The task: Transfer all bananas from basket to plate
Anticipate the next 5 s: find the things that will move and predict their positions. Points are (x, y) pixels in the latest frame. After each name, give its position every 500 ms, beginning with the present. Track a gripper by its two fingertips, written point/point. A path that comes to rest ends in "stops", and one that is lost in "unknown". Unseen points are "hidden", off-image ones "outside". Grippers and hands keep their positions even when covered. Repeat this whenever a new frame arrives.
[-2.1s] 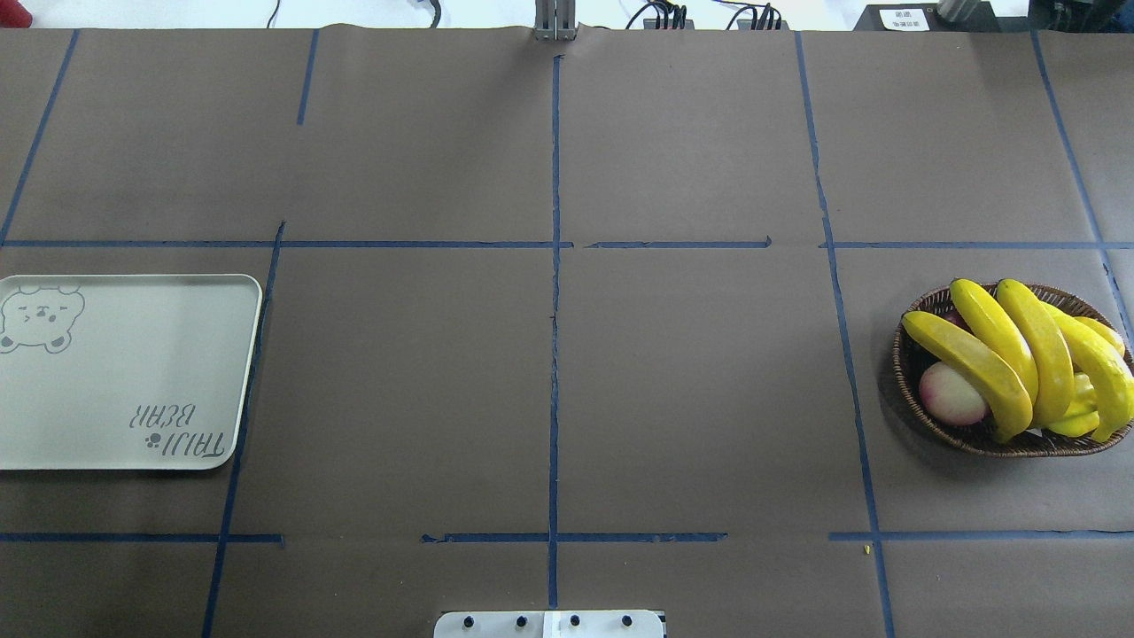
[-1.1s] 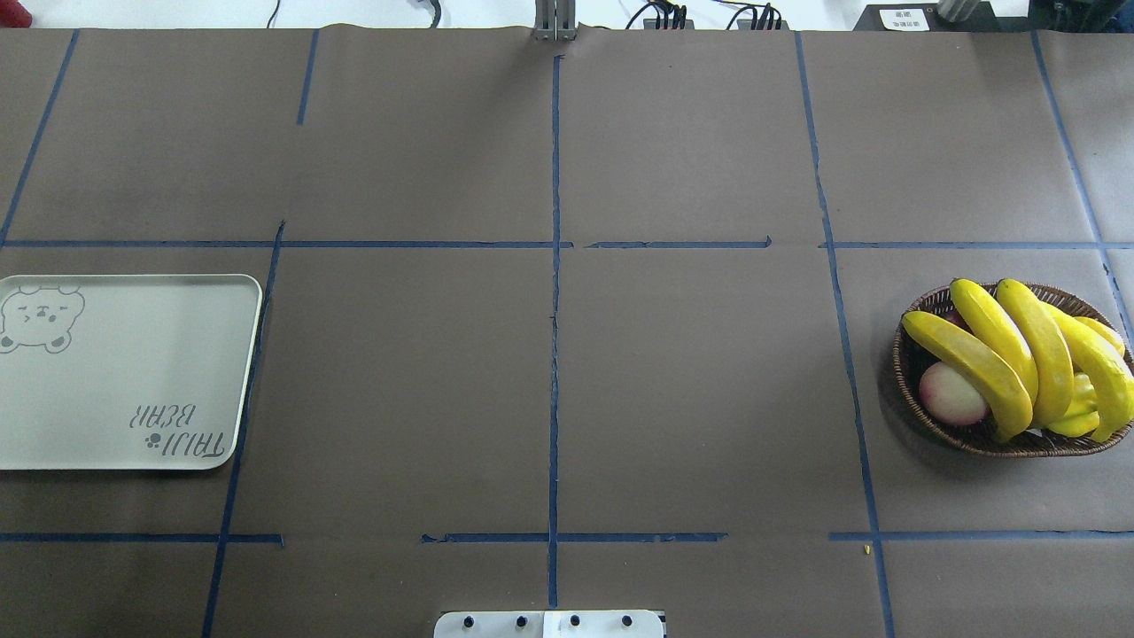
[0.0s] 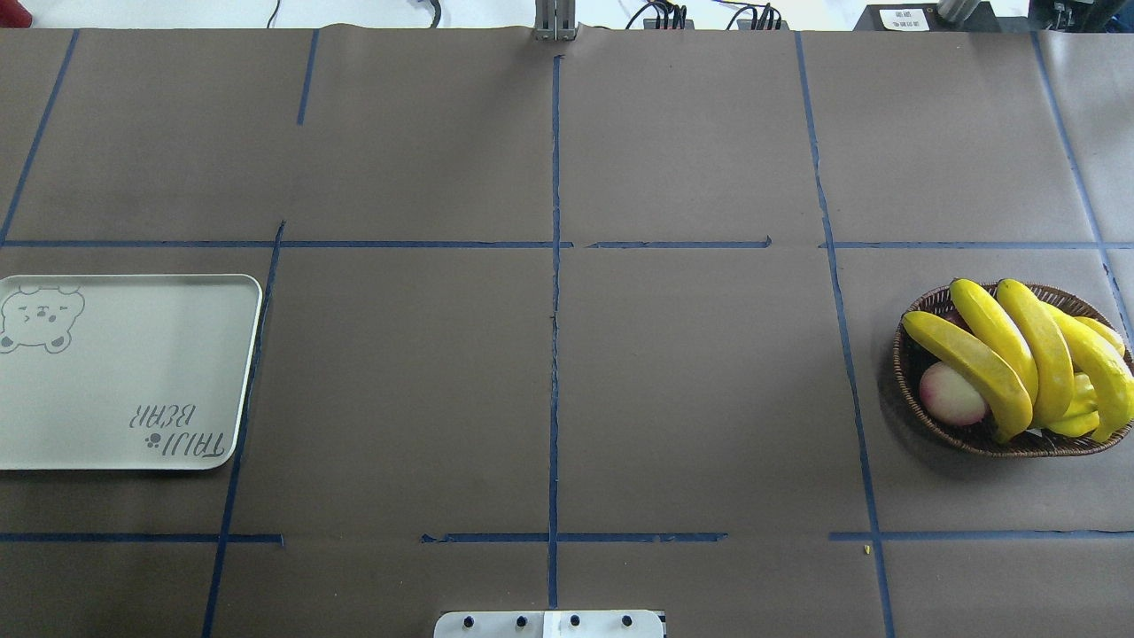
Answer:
yellow banana: (976, 367) (976, 367) (976, 367) (976, 367) (976, 367) (976, 367) (976, 367) (976, 367) (973, 368) (973, 357) (948, 320)
robot's right gripper: outside outside outside (1032, 308)/(1095, 287) (983, 387)/(1037, 353) (975, 403)/(1026, 369) (976, 406)/(1016, 379) (977, 409)/(1014, 384) (983, 408)/(1011, 389) (994, 396)/(1016, 382) (965, 365)/(988, 356)

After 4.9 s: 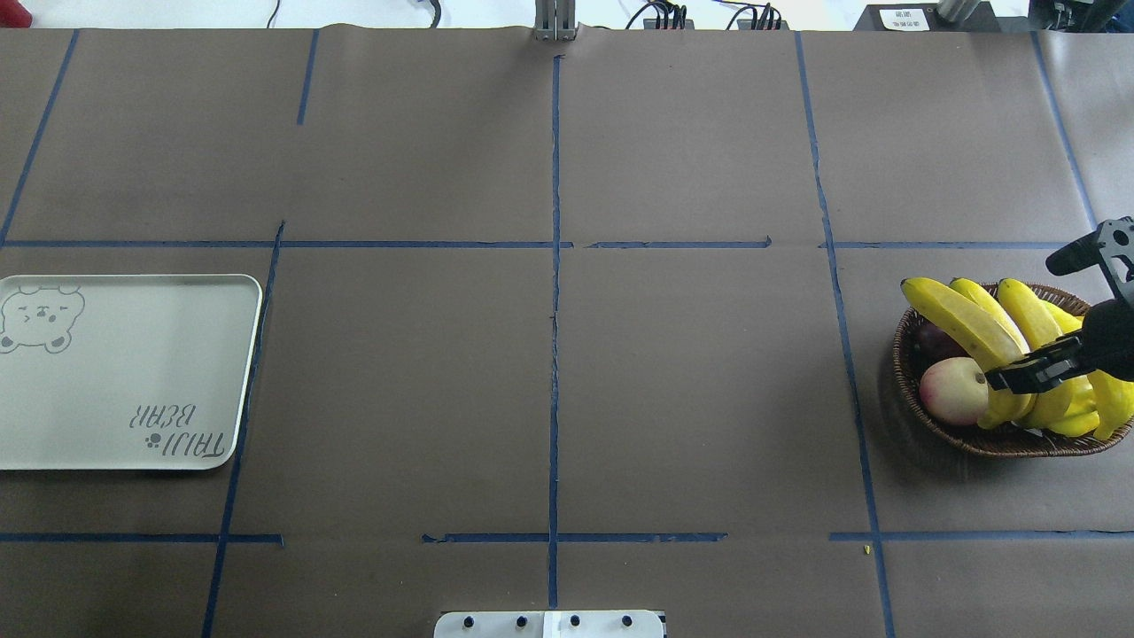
yellow banana: (975, 339) (850, 281) (716, 256) (619, 281) (591, 300) (579, 311) (570, 321) (561, 331) (542, 309) (341, 274) (172, 290)
robot's left gripper: outside outside outside/(54, 166) (243, 195)/(289, 152) (437, 249)/(485, 194) (510, 295)/(561, 243) (537, 311)/(588, 261) (555, 294)/(576, 274) (533, 269)/(550, 251) (351, 241)/(369, 229) (84, 274)/(106, 268)
robot's right gripper: (985, 379)/(1007, 367) (808, 292)/(834, 295) (665, 280)/(691, 289) (598, 314)/(624, 321) (564, 344)/(591, 347) (546, 348)/(573, 351) (544, 349)/(572, 352) (541, 353)/(573, 357) (529, 348)/(596, 356) (554, 331)/(620, 342) (666, 289)/(732, 303)

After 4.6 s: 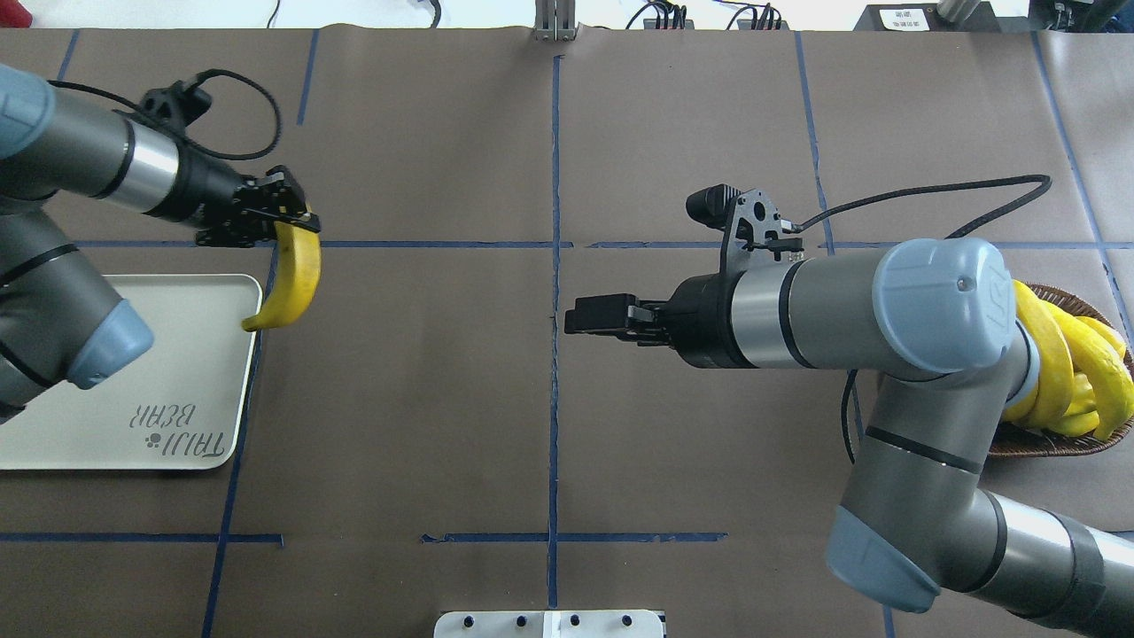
yellow banana: (292, 266) (138, 296) (33, 325) (30, 347) (39, 355) stops
robot's left gripper: (290, 240)/(309, 229) (51, 290)/(73, 285) outside/(24, 323) outside/(32, 324) (1, 319)/(66, 303) (53, 282)/(123, 260) (133, 277)/(203, 251) (143, 280)/(213, 255) stops
robot's right gripper: (570, 322)/(636, 334) (702, 286)/(768, 298) (806, 286)/(870, 289) (832, 282)/(896, 284) (900, 290)/(963, 284) (1049, 305)/(1107, 292) (1110, 324)/outside (1083, 364)/outside (1088, 378)/outside (1089, 381)/outside (1081, 387)/(1128, 377)

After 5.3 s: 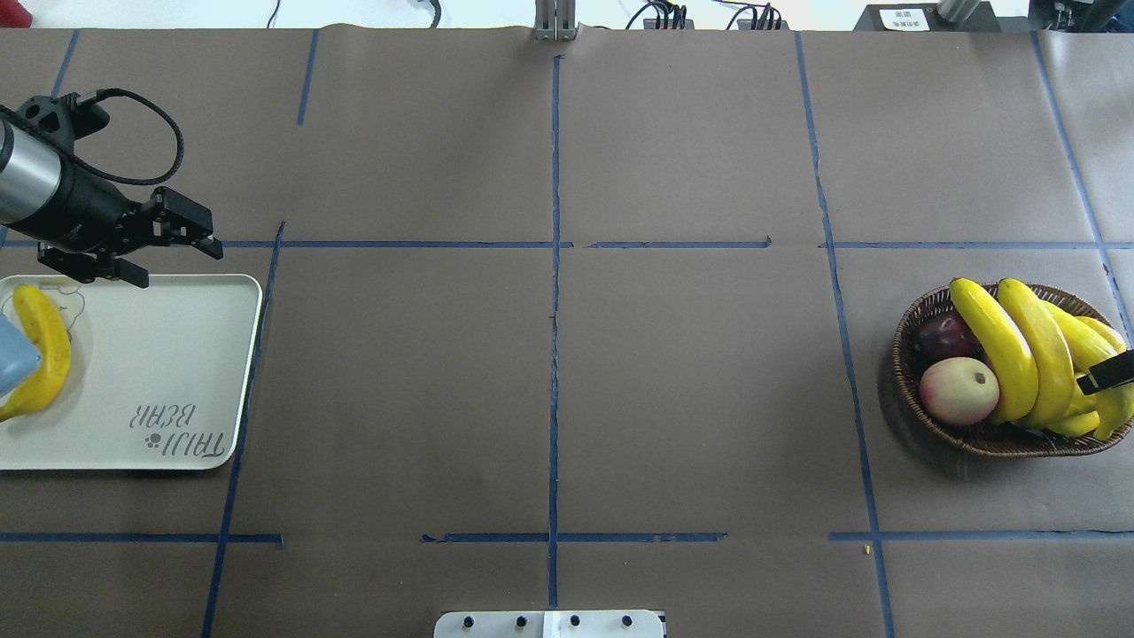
bright yellow banana: (1095, 365) (1115, 319) (1089, 251) (969, 227) (782, 265) (595, 302) (554, 326) (551, 335) (459, 317) (367, 299) (257, 296)
robot's left gripper: (143, 280)/(213, 254) (145, 280)/(215, 254) (153, 280)/(222, 255) (207, 283)/(275, 255) (324, 263)/(383, 225) (435, 251)/(481, 200) (506, 281)/(554, 228) (546, 306)/(577, 274) (554, 297)/(571, 280) (488, 258)/(503, 241) (249, 264)/(265, 254)
robot's right gripper: (1079, 388)/(1123, 378) (1106, 363)/(1129, 358) outside (924, 216)/(947, 220) (679, 263)/(704, 271) (568, 329)/(593, 336) (533, 354)/(558, 360) (529, 353)/(555, 359) (507, 340)/(554, 352) (547, 302)/(616, 323) (720, 246)/(787, 264)

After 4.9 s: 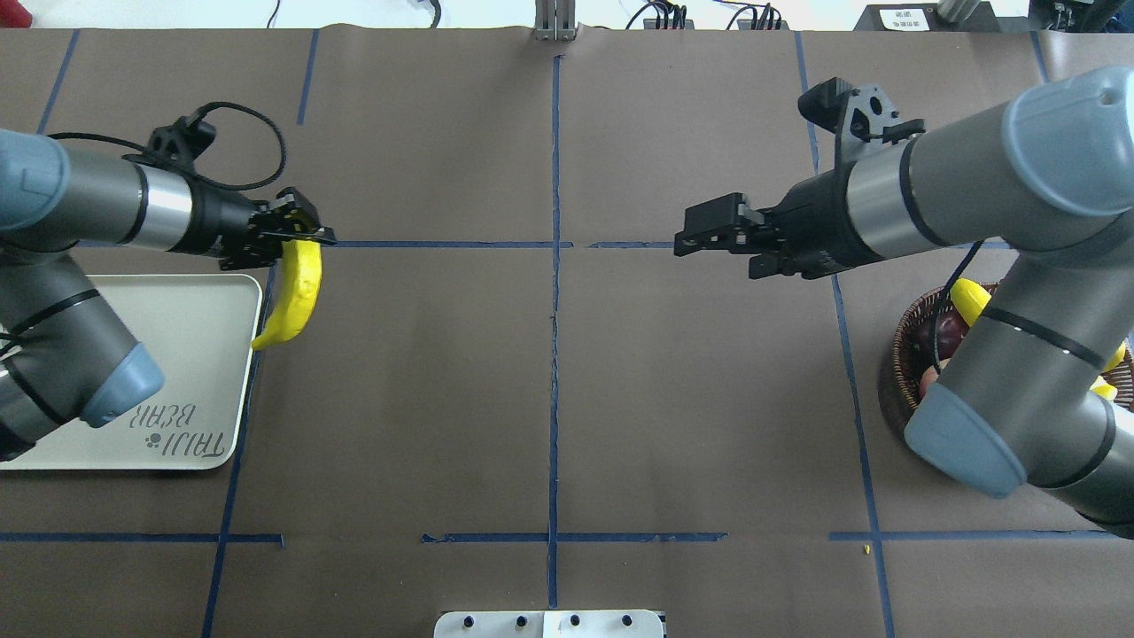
bright yellow banana: (296, 285) (123, 335) (71, 359) (92, 365) stops
curved yellow banana: hidden (1042, 349) (1042, 349) (1042, 349) (1042, 349) (1042, 349) (1042, 349) (1042, 349) (1045, 349) (1051, 349) (1084, 336)
robot's left gripper: (309, 254)/(325, 242) (91, 318)/(112, 312) (53, 341)/(83, 332) (47, 347)/(107, 328) (56, 314)/(116, 288) (71, 301)/(132, 275) stops
robot's right gripper: (678, 249)/(746, 270) (825, 272)/(891, 275) (852, 282)/(917, 281) (902, 316)/(968, 314) (1016, 360)/(1080, 345) (1059, 376)/(1119, 359) (1054, 373)/(1110, 358) (1041, 370)/(1096, 355) (1038, 370)/(1090, 356) (1041, 369)/(1079, 359) (1071, 364)/(1095, 358)

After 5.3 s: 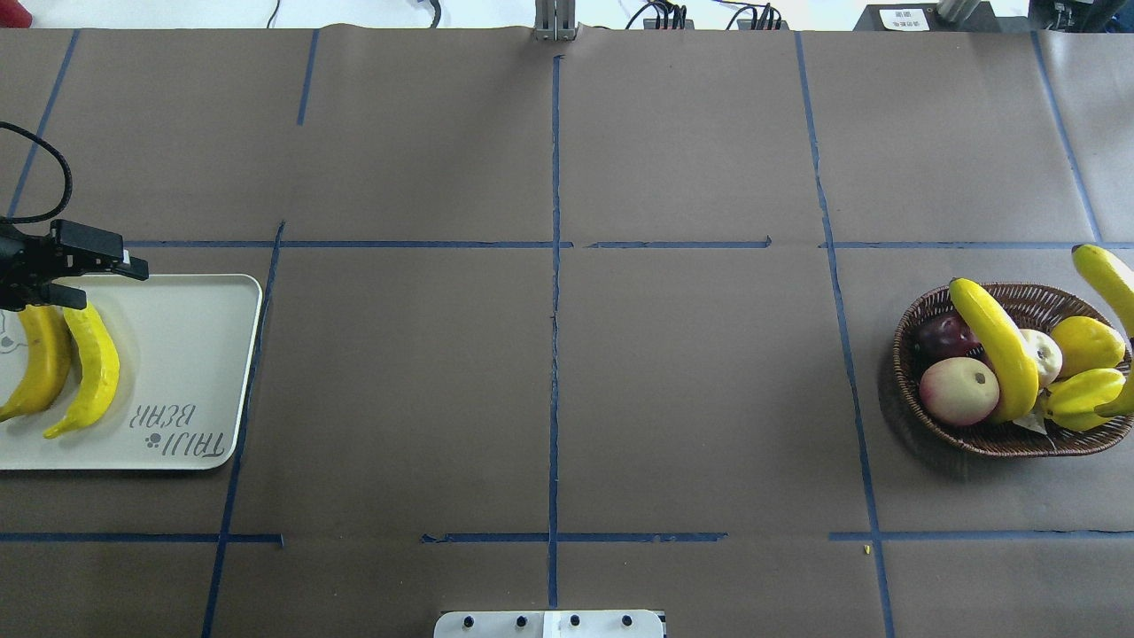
curved yellow banana: (1122, 319) (1099, 276) (880, 298) (635, 329) (577, 358) (550, 363) (549, 363) (551, 362) (431, 309) (194, 323) (117, 346)
robot's left gripper: (79, 300)/(139, 273) (122, 287)/(181, 258) (260, 263)/(314, 223) (354, 242)/(407, 193) (439, 279)/(497, 233) (520, 328)/(580, 286) (539, 336)/(583, 307) (551, 324)/(572, 310) (431, 275)/(450, 262) (201, 291)/(220, 282) (112, 317)/(134, 309)
robot's right gripper: (1127, 348)/outside (1053, 272)/(1073, 274) (791, 250)/(814, 257) (615, 342)/(639, 346) (554, 385)/(579, 386) (536, 384)/(561, 385) (534, 383)/(560, 385) (519, 380)/(578, 384) (536, 362)/(605, 368) (621, 333)/(696, 345) (693, 302)/(767, 308)

